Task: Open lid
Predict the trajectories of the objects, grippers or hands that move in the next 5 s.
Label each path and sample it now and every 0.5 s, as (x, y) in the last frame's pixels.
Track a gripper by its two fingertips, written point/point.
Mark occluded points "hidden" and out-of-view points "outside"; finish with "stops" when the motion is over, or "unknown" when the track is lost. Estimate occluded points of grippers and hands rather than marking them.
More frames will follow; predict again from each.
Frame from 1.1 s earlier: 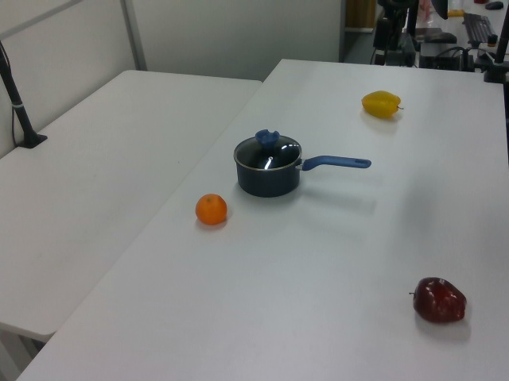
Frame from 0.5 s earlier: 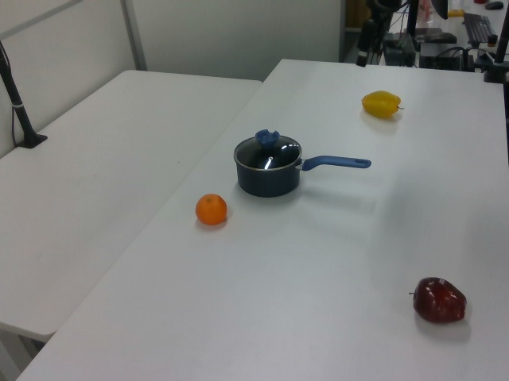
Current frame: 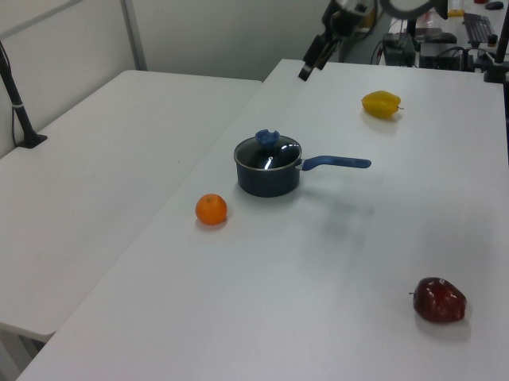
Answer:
glass lid with blue knob: (268, 152) (268, 152) (268, 152) (268, 152) (268, 146) (276, 128) (317, 121) (351, 139) (358, 152) (359, 156) (360, 157)
gripper: (317, 69)/(302, 79) (283, 108)/(270, 123) (275, 128)/(264, 143) (273, 131)/(264, 143) (271, 129)/(263, 139) (275, 108)/(267, 118) (323, 98)/(313, 106) (358, 123)/(348, 132) (360, 134)/(351, 143) (365, 140)/(356, 149) (372, 129)/(357, 144)

